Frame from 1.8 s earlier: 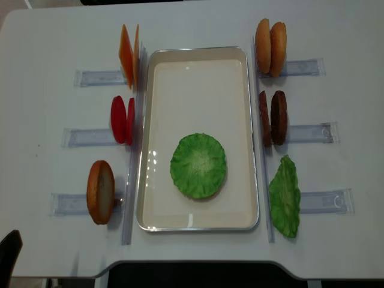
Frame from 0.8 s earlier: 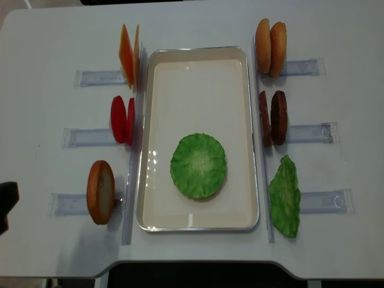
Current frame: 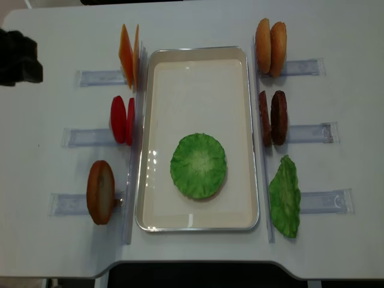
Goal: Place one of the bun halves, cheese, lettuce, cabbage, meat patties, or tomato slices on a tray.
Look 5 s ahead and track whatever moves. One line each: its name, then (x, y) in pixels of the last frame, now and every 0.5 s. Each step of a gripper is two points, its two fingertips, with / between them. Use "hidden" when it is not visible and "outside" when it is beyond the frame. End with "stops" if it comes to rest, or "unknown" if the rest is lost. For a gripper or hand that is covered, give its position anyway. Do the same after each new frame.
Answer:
robot's left gripper: (9, 71)/(37, 67) (23, 60)/(49, 57) (23, 61)/(51, 58) (76, 64)/(105, 63) (113, 82)/(142, 83) (116, 95)/(144, 96) (124, 102)/(151, 103) (126, 111)/(152, 113) (124, 112)/(150, 115) (125, 114)/(150, 118) (128, 116)/(138, 117)

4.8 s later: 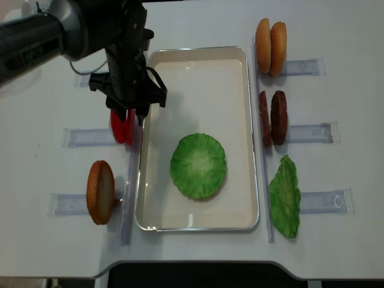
red tomato slice: (130, 121) (127, 124) (127, 124) (133, 118) (157, 109) (184, 133) (203, 150) (210, 155) (209, 155) (209, 159) (208, 161)
robot's left gripper: (127, 115)/(146, 118) (127, 118)/(130, 119) (123, 118)/(126, 119) (132, 112)/(135, 112) (162, 103)/(165, 103) (196, 124)/(199, 123) (213, 149)/(215, 148) (219, 149)/(222, 148) (217, 146)/(220, 145) (217, 152)/(219, 152) (215, 154)/(220, 153)

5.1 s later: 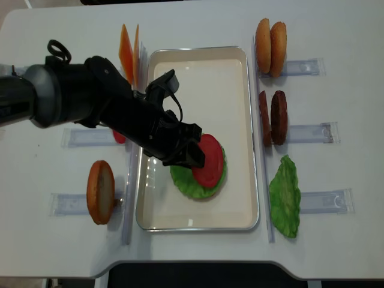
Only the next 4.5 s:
red tomato slice: (208, 161) (202, 167) stops
robot's left gripper: (212, 155)/(220, 153) (195, 162)/(219, 156) (174, 146)/(201, 143) (124, 112)/(155, 114) (62, 86)/(94, 87) (12, 81)/(46, 80) outside/(8, 145) outside outside/(17, 221) outside/(31, 207)

